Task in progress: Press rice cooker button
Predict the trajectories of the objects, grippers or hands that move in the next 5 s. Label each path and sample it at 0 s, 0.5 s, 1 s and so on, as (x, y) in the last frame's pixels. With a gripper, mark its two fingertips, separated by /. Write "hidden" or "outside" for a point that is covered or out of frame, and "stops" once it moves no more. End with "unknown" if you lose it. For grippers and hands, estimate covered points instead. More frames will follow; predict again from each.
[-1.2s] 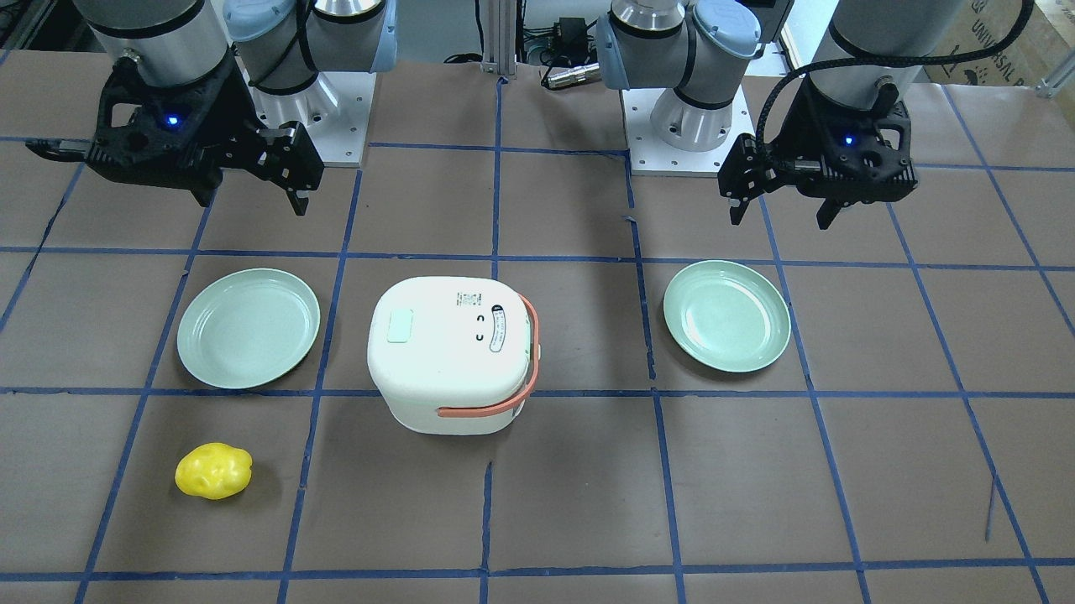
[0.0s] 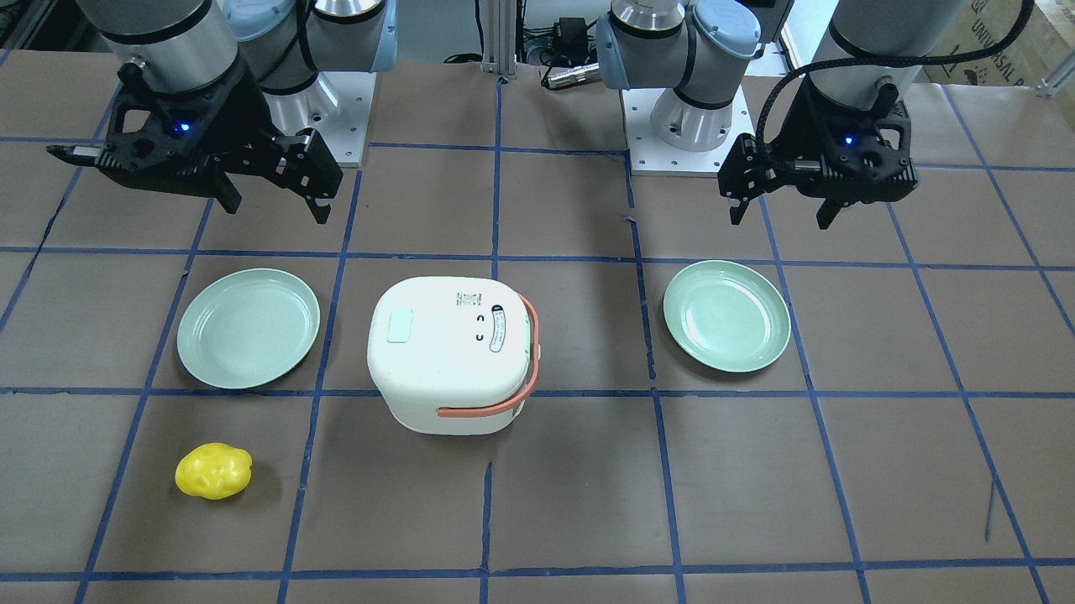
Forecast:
robot's right gripper: (343, 225)/(264, 213) (401, 257)/(347, 250) (405, 276)/(395, 275) (401, 278)/(401, 278) (400, 290)/(400, 290) (396, 317)/(395, 317) (388, 324)/(388, 324) stops

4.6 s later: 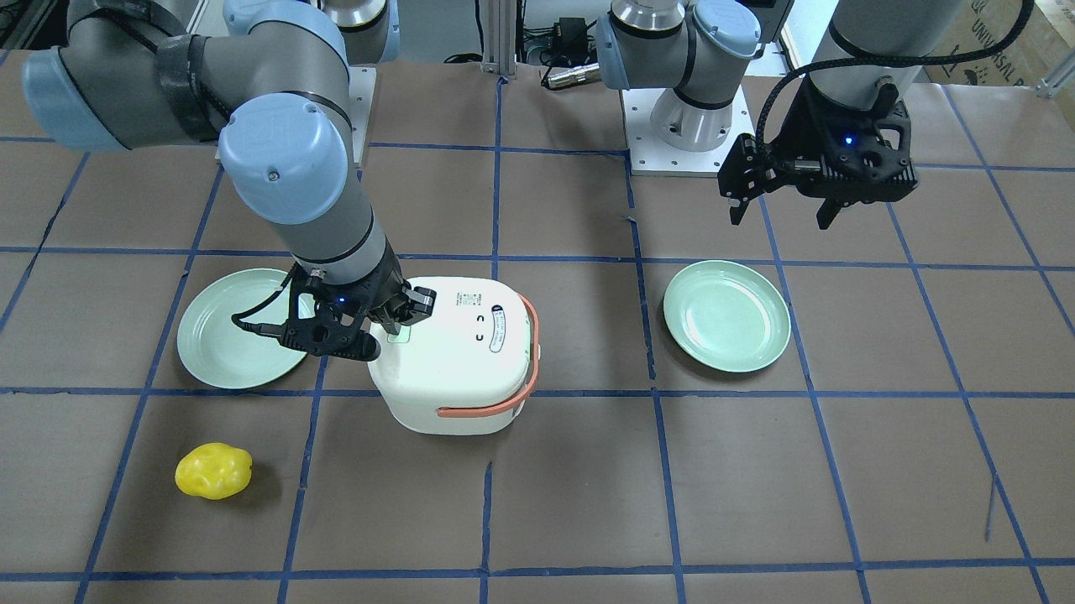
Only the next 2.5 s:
white rice cooker lid: (450, 337) (450, 337) (453, 328) (457, 317) (510, 301) (517, 299)
robot's right gripper: (392, 327)/(392, 327) (393, 329)/(393, 328) (392, 327)/(390, 327) (385, 310)/(338, 303) (333, 255)/(245, 243) (313, 234)/(224, 222)

